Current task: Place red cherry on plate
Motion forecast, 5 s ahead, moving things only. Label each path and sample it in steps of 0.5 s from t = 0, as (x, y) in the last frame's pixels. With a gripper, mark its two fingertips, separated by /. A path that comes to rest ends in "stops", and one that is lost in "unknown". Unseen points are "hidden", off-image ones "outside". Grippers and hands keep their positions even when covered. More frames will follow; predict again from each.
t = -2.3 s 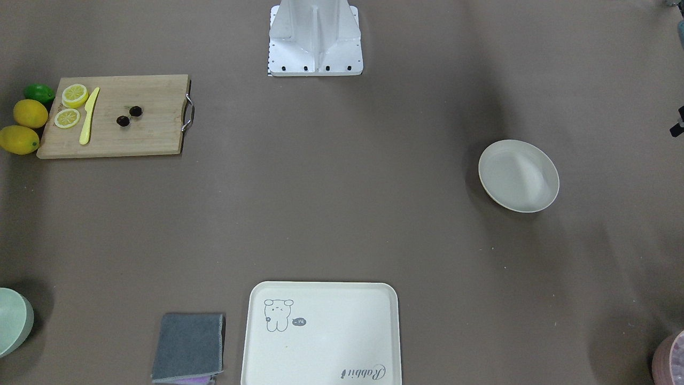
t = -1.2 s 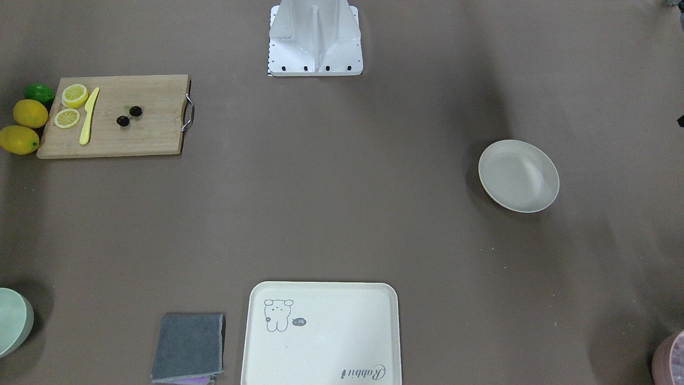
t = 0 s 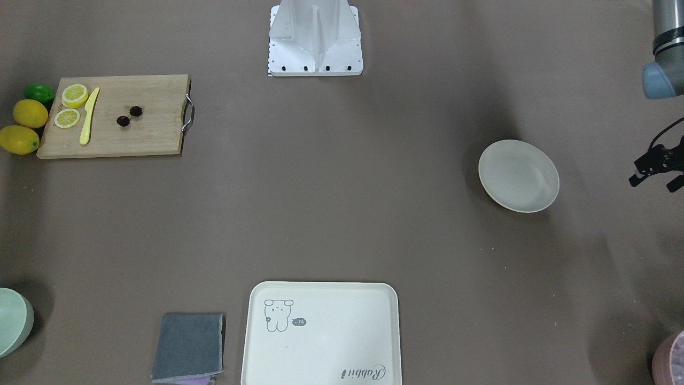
round cream plate: (518, 175) (518, 175) (518, 175) (518, 175) (518, 175) (518, 175) (517, 174) (516, 172) (514, 170) (515, 163) (466, 159)
robot's left gripper: (665, 191)/(629, 185) (619, 196)/(587, 192) (603, 194)/(572, 190) (587, 193)/(557, 189) (582, 189)/(552, 184) (570, 189)/(541, 184) (562, 189)/(537, 185) (553, 184)/(550, 184) (552, 179)/(550, 179) (559, 169)/(558, 169) (528, 171)/(526, 171)

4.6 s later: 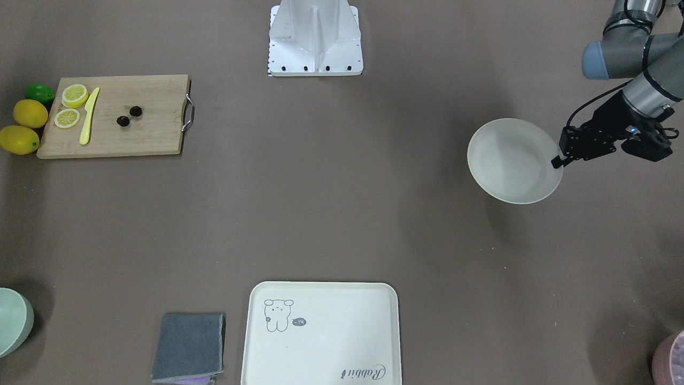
round cream plate: (515, 160) (449, 158) (383, 155) (323, 153) (314, 149) (307, 147) (306, 151) stops
robot's left gripper: (556, 168)/(554, 167) (509, 174)/(507, 174) (413, 166)/(411, 166) (363, 149)/(361, 149) (352, 144)/(350, 144) (344, 154)/(342, 154) (347, 161)/(337, 159) (383, 168)/(348, 161) (512, 183)/(474, 172) outside/(647, 153) outside/(682, 122)

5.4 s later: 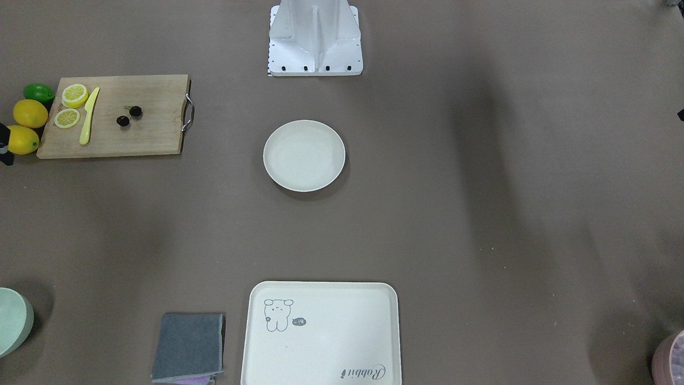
dark red cherry: (123, 121) (123, 121) (123, 121) (123, 121) (123, 121) (123, 121) (124, 121) (127, 122) (131, 123) (137, 118) (143, 113)
dark red cherry: (136, 111) (136, 111) (136, 111) (136, 111) (136, 111) (136, 111) (136, 112) (139, 113) (141, 115) (146, 108) (146, 102)
robot's right gripper: (4, 156)/outside (104, 118)/(52, 124) (102, 90)/(52, 89) (68, 89)/(22, 85) (116, 105)/(76, 99) (144, 114)/(108, 109) (153, 120)/(119, 115) (151, 122)/(121, 118) (145, 123)/(131, 121) (144, 119)/(139, 119) (143, 112)/(138, 111)

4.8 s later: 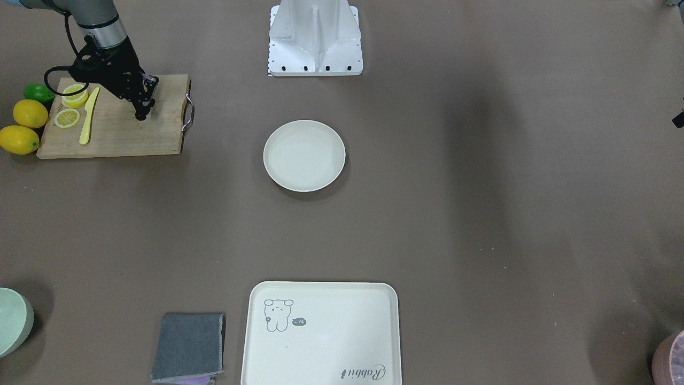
dark red cherry: (141, 115) (162, 110) (200, 114) (255, 141) (309, 168) (304, 169) (298, 169) stops
dark red cherry: (149, 104) hidden hidden hidden hidden hidden (301, 156) stops
robot's right gripper: (147, 115)/(142, 114) (146, 106)/(141, 105) (212, 108)/(207, 107) (282, 140)/(277, 139) (312, 169)/(307, 168) (310, 169)/(305, 168) (302, 166)/(291, 164) (308, 148)/(274, 144) (254, 135)/(210, 132) (142, 158)/(90, 159) outside

